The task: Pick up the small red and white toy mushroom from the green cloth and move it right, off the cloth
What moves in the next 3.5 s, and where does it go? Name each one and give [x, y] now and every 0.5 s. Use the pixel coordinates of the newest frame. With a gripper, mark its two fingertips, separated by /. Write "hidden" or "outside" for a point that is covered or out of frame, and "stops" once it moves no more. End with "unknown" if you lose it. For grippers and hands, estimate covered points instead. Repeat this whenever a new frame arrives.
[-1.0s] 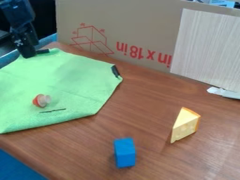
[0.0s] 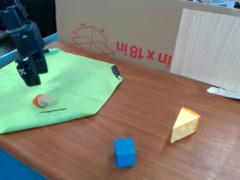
red and white toy mushroom: [41, 101] [41, 101] [41, 101] [41, 101] [41, 101] [47, 97] [67, 92] [110, 86]
robot gripper: [34, 85]/[43, 72] [36, 91]/[50, 76] [36, 96]/[53, 80] [41, 99]/[53, 87] [46, 102]/[54, 94] [52, 99]/[60, 92] [73, 94]/[79, 88] [117, 87]/[121, 81]

